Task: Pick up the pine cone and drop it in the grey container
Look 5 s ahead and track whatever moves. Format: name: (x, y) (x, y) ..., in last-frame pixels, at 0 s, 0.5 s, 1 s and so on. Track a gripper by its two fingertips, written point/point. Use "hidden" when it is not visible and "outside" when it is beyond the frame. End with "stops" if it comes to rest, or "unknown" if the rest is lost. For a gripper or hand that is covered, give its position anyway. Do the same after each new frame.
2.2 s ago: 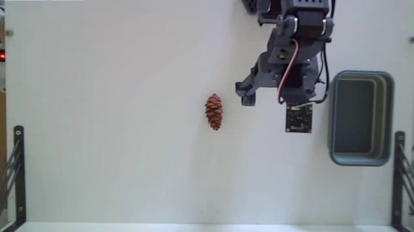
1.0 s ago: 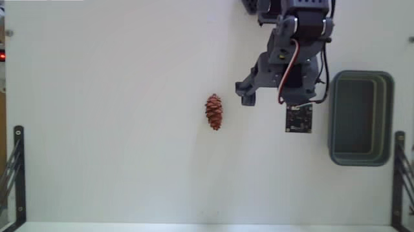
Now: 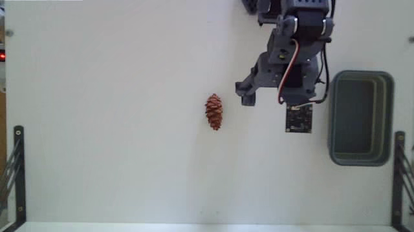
gripper: (279, 96)/(279, 43) (279, 96)/(279, 43) (265, 94)/(272, 43) (248, 90)/(263, 41) (238, 87)/(259, 40) (243, 89)/(261, 41) (242, 89)/(261, 40) (231, 113)/(250, 64) (226, 126)/(245, 77) (225, 129)/(244, 80) (224, 128)/(243, 80)

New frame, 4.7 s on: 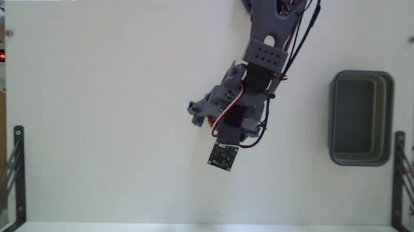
gripper: (224, 128)/(244, 80) (224, 127)/(243, 80) (224, 126)/(242, 80) (223, 125)/(241, 80) (223, 125)/(241, 80) (223, 125)/(241, 80) (223, 125)/(241, 81) (223, 125)/(240, 83) (223, 125)/(239, 85) (223, 126)/(238, 88) (222, 126)/(236, 90)

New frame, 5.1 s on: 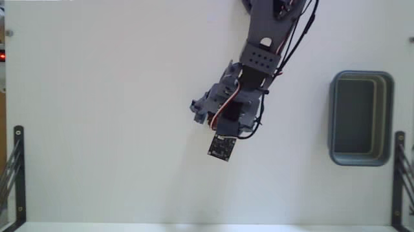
gripper: (222, 126)/(236, 91) (222, 126)/(235, 93) (222, 126)/(234, 96) (222, 127)/(233, 99) (222, 127)/(232, 101) (222, 127)/(231, 104) (221, 127)/(230, 106) (221, 128)/(229, 109) (221, 128)/(228, 112) (221, 128)/(227, 114) (221, 128)/(226, 117)

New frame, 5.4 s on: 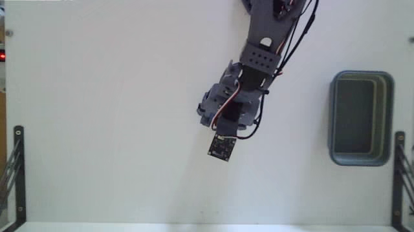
brown pine cone: hidden hidden hidden hidden hidden hidden hidden (256, 127) (287, 128) (319, 125) (344, 114)
gripper: (221, 128)/(226, 117) (223, 125)/(227, 113) (223, 129)/(227, 117) (224, 133)/(229, 120) (225, 135)/(230, 122) (225, 135)/(230, 122) (233, 139)/(237, 126) (262, 147)/(263, 133) (298, 151)/(296, 137) (337, 144)/(331, 130) (366, 133)/(357, 121)

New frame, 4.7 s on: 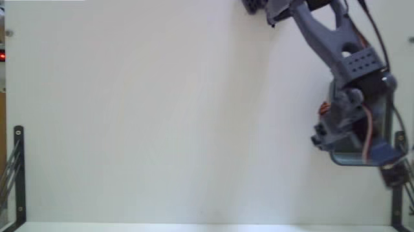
brown pine cone: (331, 121) (352, 110) (349, 105) (347, 100) (345, 95) stops
gripper: (349, 140)/(342, 127) (373, 129)/(364, 117) (379, 127)/(368, 113) (382, 125)/(342, 76) (382, 125)/(342, 76) (382, 125)/(342, 76) (382, 125)/(342, 76) (382, 125)/(342, 76) (369, 126)/(334, 75) (343, 125)/(316, 71) (316, 116)/(299, 61)

